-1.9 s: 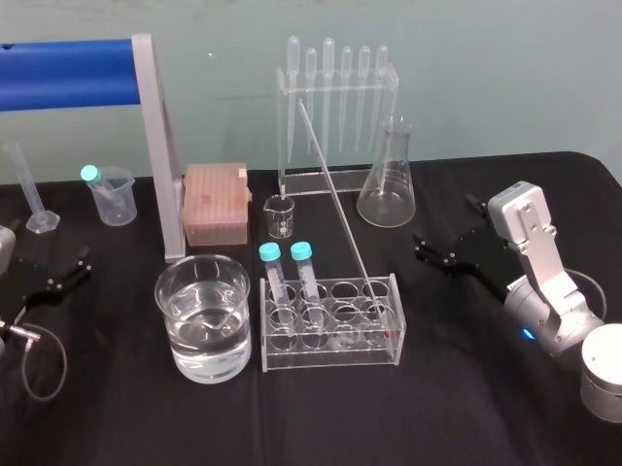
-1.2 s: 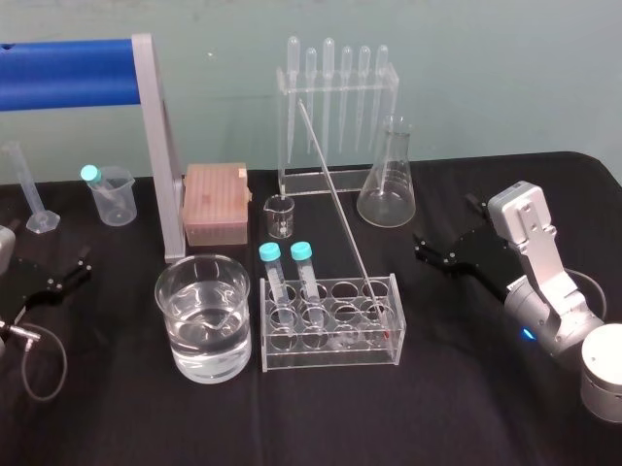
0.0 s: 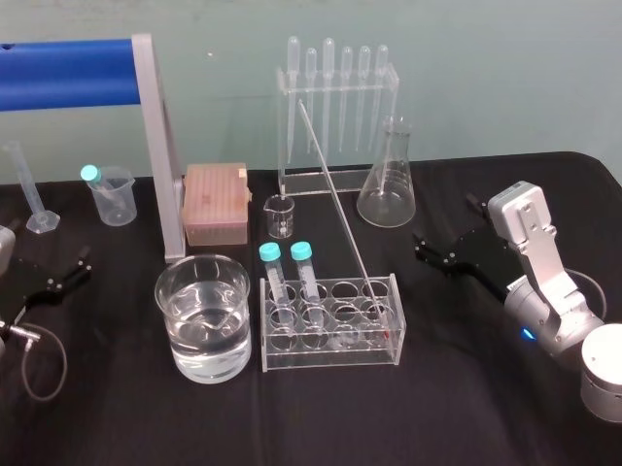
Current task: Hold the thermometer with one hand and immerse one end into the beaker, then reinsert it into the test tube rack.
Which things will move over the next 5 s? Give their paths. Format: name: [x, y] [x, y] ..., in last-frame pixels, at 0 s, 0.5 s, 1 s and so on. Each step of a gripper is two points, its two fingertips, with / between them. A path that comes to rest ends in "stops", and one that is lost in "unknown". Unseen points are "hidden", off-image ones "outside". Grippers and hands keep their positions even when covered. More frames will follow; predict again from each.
robot's right gripper: [415, 229]/[465, 199] [420, 179]/[475, 156] [353, 142]/[404, 116] [308, 146]/[359, 119] [292, 161]/[342, 137] [291, 171]/[339, 148] [289, 175]/[337, 152] [289, 174]/[337, 152] [298, 168]/[327, 154] [313, 165]/[319, 161] [314, 163]/[318, 161]

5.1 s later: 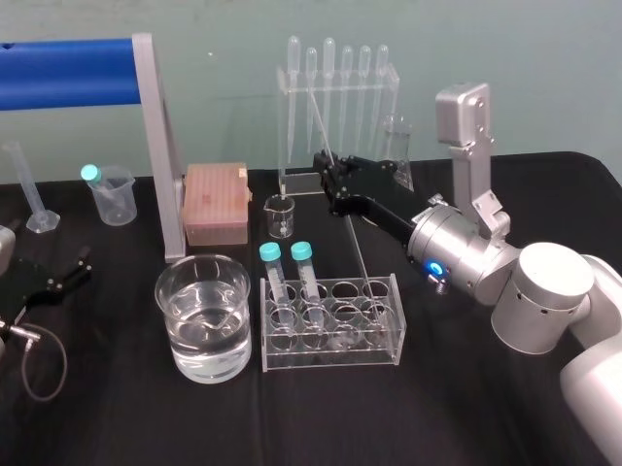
glass thermometer with red tip: [346, 209] [325, 162] [304, 115] [275, 82] [213, 105] [177, 142] [177, 169] [177, 197] [178, 204] stops
robot's right gripper: [316, 157]/[320, 155] [330, 95]/[334, 93] [320, 9]/[325, 7] outside [173, 20]/[177, 18] [136, 74]/[139, 71] [133, 119]/[136, 116] [139, 147]/[142, 144] [138, 156]/[141, 153] stops

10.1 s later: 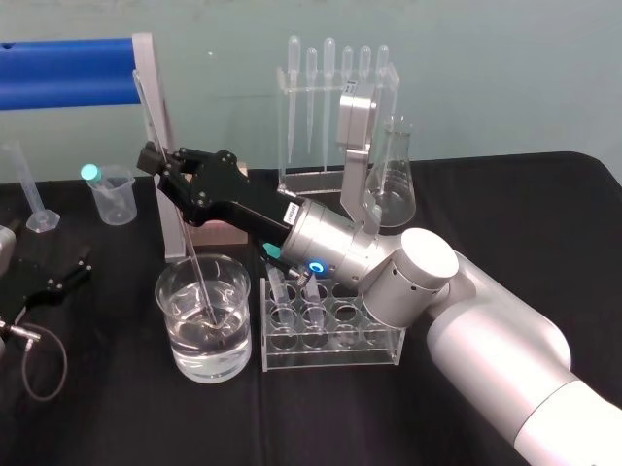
glass thermometer with red tip: [179, 207] [179, 207] [177, 206] [239, 143] [301, 80] [346, 96] [385, 132] [395, 158] [385, 176] [377, 191] [375, 198]
robot's right gripper: [140, 154]/[143, 151] [140, 154]/[143, 151] [139, 154]/[142, 151] [143, 93]/[146, 89] outside [390, 24]/[393, 21] [395, 80]/[398, 78] [384, 103]/[387, 101] [368, 121]/[372, 119] [360, 138]/[363, 136] [356, 151]/[359, 150]

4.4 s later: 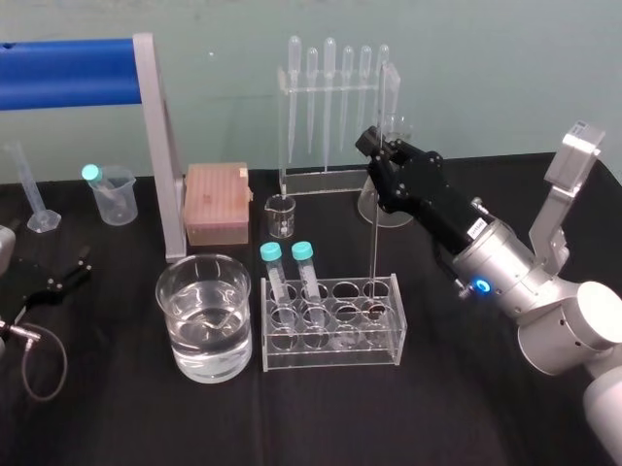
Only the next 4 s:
glass thermometer with red tip: [377, 190] [375, 196] [373, 203] [371, 209] [353, 215] [345, 218] stops
robot's right gripper: [362, 134]/[365, 132] [356, 150]/[359, 148] [355, 154]/[358, 153] [355, 154]/[358, 152] [347, 154]/[361, 146] [336, 159]/[369, 140] [342, 153]/[383, 132] [417, 159]/[474, 141] [426, 209]/[478, 196]

